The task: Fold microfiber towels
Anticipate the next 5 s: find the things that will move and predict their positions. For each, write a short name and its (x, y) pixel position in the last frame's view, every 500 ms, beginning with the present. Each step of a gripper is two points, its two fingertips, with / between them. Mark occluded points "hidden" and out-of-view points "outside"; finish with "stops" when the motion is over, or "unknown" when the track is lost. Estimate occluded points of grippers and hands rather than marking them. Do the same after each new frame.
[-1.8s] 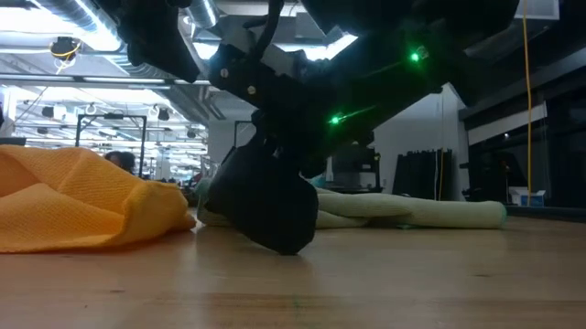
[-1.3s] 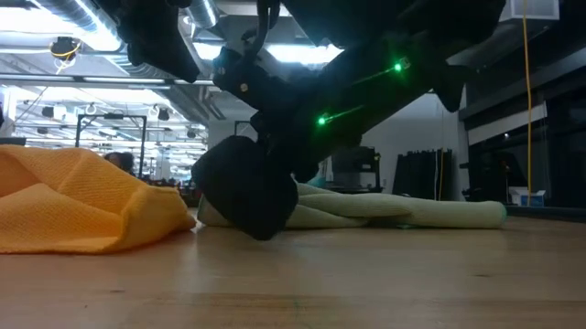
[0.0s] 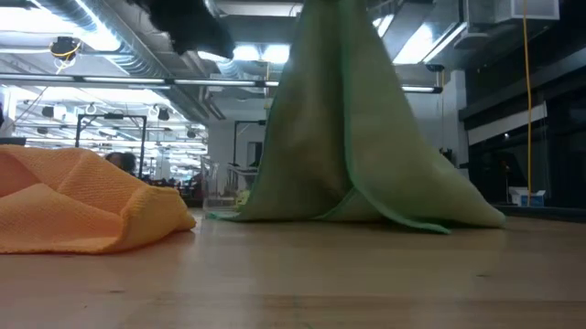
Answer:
light green microfiber towel: (353, 137) (356, 136) (358, 136) (361, 135) (362, 135) (362, 135) (352, 126) (343, 104) (349, 102) (349, 107) (348, 116)
robot's left gripper: (234, 56)/(234, 50) (242, 118)/(239, 115) (219, 201)/(213, 206) (228, 214)/(217, 225) (225, 226)/(219, 228) (224, 231)/(224, 231) (205, 160)/(205, 160) (224, 32)/(224, 32) (213, 21)/(213, 21) (212, 22)/(212, 22) (227, 44)/(227, 44)
robot's right gripper: outside outside outside outside outside outside outside outside outside outside (408, 2)/(409, 2)

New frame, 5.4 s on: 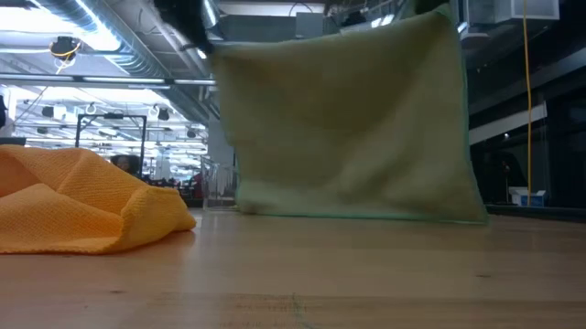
light green microfiber towel: (348, 124) (352, 142) (373, 169) (377, 187) (377, 202) (378, 214) (375, 221) stops
robot's left gripper: (210, 54)/(210, 54) (147, 96)/(147, 96) (183, 111)/(183, 111) (211, 149)/(211, 149) (228, 163)/(228, 163) (228, 171)/(233, 173) (231, 150)/(237, 150) (232, 146)/(237, 143) (248, 113)/(249, 103) (308, 114)/(312, 102) (379, 159)/(388, 154)
robot's right gripper: (419, 13)/(419, 14) (435, 8)/(434, 9) (447, 79)/(447, 80) (463, 145)/(463, 145) (463, 166)/(463, 167) (466, 176)/(467, 177) (478, 170)/(482, 170) (500, 158)/(503, 161) (501, 159)/(503, 161) (497, 157)/(499, 160) (449, 108)/(453, 108)

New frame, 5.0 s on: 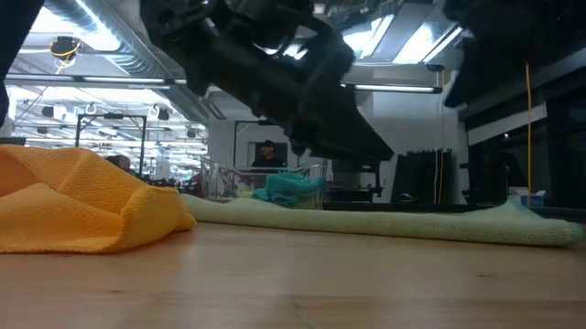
light green microfiber towel: (375, 221) (375, 221) (375, 221) (366, 221) (338, 226) (300, 228) (299, 227) (299, 227) stops
robot's left gripper: (379, 159)/(388, 154) (389, 171)/(401, 167) (398, 203)/(411, 201) (369, 240)/(379, 244) (269, 239)/(270, 239) (230, 207)/(229, 205) (204, 105)/(191, 90) (184, 99)/(167, 84) (209, 101)/(192, 87) (216, 97)/(201, 82) (216, 96)/(201, 82)
robot's right gripper: (449, 108)/(453, 108) (439, 92)/(443, 94) (443, 94)/(446, 96) (445, 96)/(448, 98) (449, 98)/(452, 100) (450, 98)/(452, 100) (460, 97)/(455, 100) (447, 87)/(421, 97) (457, 189)/(406, 177) (449, 257)/(403, 234) (423, 256)/(407, 249)

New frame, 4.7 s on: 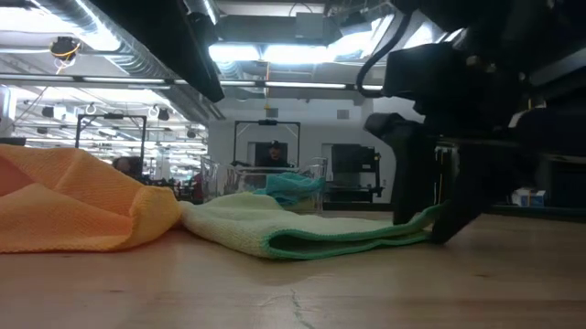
light green microfiber towel: (299, 227) (291, 226) (291, 226) (293, 227) (283, 199) (300, 164) (332, 139) (308, 161) (273, 186) (264, 198) (267, 209)
robot's left gripper: (216, 96)/(201, 82) (226, 105)/(205, 86) (256, 195)/(222, 208) (269, 231)/(244, 250) (263, 230)/(262, 230) (288, 111)/(288, 111) outside (284, 42)/(284, 42) (240, 126)/(240, 126) (221, 154)/(221, 154) (203, 159)/(202, 165)
robot's right gripper: (434, 258)/(399, 239) (416, 253)/(413, 252) (414, 253)/(412, 252) (410, 251)/(408, 250) (403, 246)/(401, 245) (396, 169)/(395, 169) (481, 114)/(478, 115) (372, 124)/(371, 124) (308, 157)/(308, 156) (288, 165)/(288, 164) (289, 171)/(290, 164)

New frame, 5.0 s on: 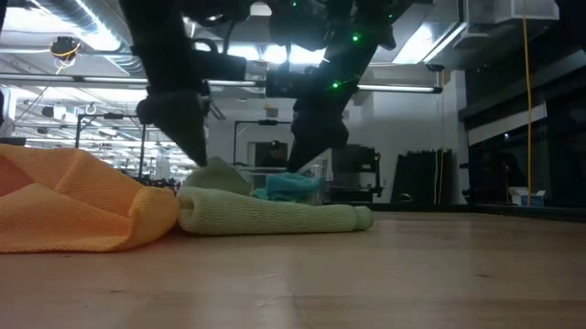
robot's left gripper: (203, 159)/(202, 165) (147, 152)/(146, 160) (101, 98)/(100, 102) (178, 48)/(177, 44) (191, 61)/(188, 57) (195, 29)/(191, 20) (195, 59)/(186, 43) (233, 130)/(222, 119) (246, 188)/(235, 188) (244, 193)/(229, 198) (231, 199)/(214, 213)
robot's right gripper: (289, 171)/(290, 164) (348, 158)/(346, 152) (342, 172)/(333, 166) (297, 159)/(288, 150) (289, 160)/(282, 151) (286, 205)/(276, 185) (324, 198)/(306, 175) (355, 191)/(339, 173) (350, 189)/(335, 171) (349, 188)/(334, 171) (345, 224)/(325, 201)

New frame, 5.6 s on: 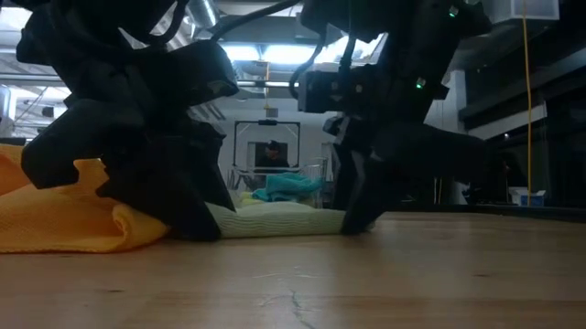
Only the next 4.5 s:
light green microfiber towel: (272, 218) (270, 206) (264, 188) (248, 169) (243, 181) (244, 172) (258, 113) (267, 108) (272, 141) (274, 161)
robot's left gripper: (224, 230)/(204, 246) (225, 232)/(217, 239) (227, 147)/(226, 147) (214, 124)/(214, 124) (217, 150)/(217, 150) (225, 133)/(225, 133) (256, 58)/(256, 58) (260, 62)/(260, 62) (266, 104)/(266, 104) (257, 135)/(257, 135)
robot's right gripper: (351, 249)/(339, 232) (337, 235)/(336, 233) (344, 183)/(344, 183) (314, 153)/(314, 153) (292, 158)/(292, 158) (293, 150)/(293, 149) (289, 81)/(289, 81) (296, 78)/(297, 78) (299, 112)/(299, 112) (300, 136)/(300, 136)

